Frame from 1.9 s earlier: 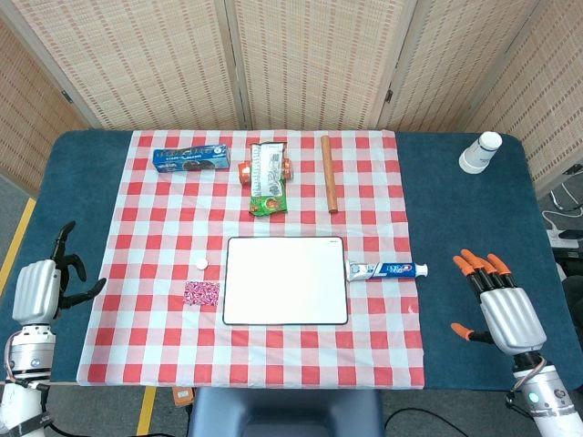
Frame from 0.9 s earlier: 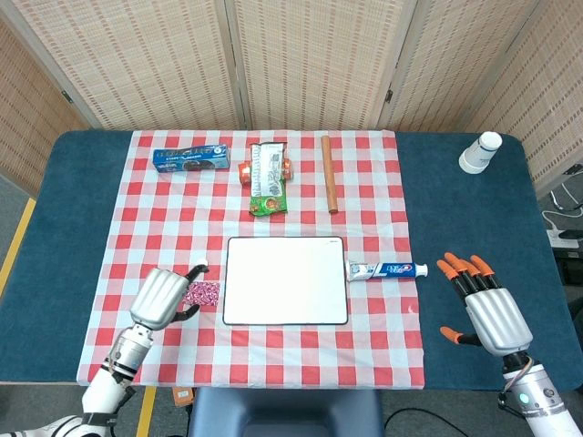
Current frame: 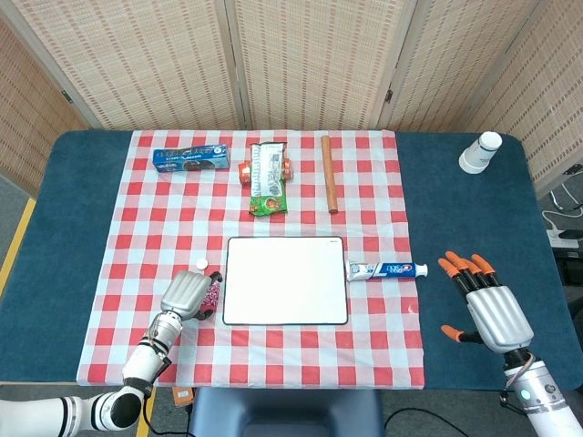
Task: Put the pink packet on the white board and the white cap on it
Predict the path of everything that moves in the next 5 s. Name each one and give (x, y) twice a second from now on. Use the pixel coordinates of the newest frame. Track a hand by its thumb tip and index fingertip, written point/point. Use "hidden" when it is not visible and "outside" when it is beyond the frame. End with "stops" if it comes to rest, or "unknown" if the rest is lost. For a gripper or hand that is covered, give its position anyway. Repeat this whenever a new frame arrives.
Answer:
pink patterned packet: (201, 293) (201, 293) (201, 293) (201, 293) (201, 292) (209, 289) (250, 284) (275, 281) stops
left robot hand: (211, 312)/(220, 277) (209, 310)/(218, 276) (207, 310)/(217, 275) (203, 310)/(212, 276) (200, 306)/(207, 276) (207, 303)/(214, 274) (246, 299)/(257, 269) (271, 295)/(282, 266) (270, 290)/(284, 250) (226, 274)/(234, 242) (209, 270)/(212, 250)
right robot hand: (442, 328)/(439, 260) (444, 326)/(443, 259) (446, 326)/(445, 258) (446, 326)/(445, 259) (445, 327)/(445, 259) (446, 327)/(445, 259) (448, 328)/(446, 259) (453, 324)/(454, 256) (455, 321)/(458, 253) (453, 323)/(455, 254) (448, 323)/(448, 256)

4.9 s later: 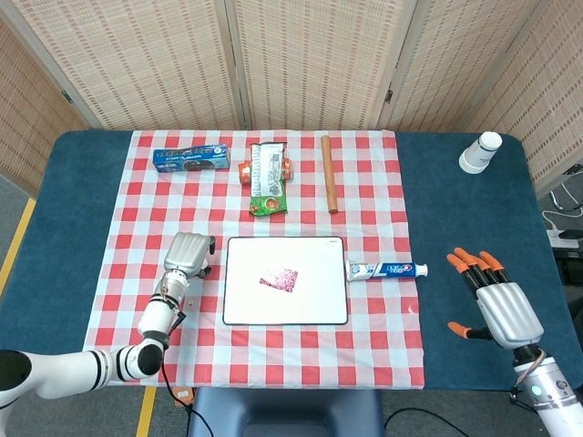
small white cap: (201, 264) (201, 264) (201, 264) (201, 264) (201, 264) (207, 263) (248, 271) (274, 275) (281, 276) stops
left robot hand: (210, 269)/(212, 249) (208, 274)/(211, 253) (205, 274)/(208, 253) (202, 274)/(206, 253) (202, 274)/(205, 255) (208, 273)/(212, 253) (246, 280)/(253, 262) (272, 285)/(280, 267) (280, 286)/(288, 268) (281, 285)/(289, 264) (256, 272)/(265, 242)

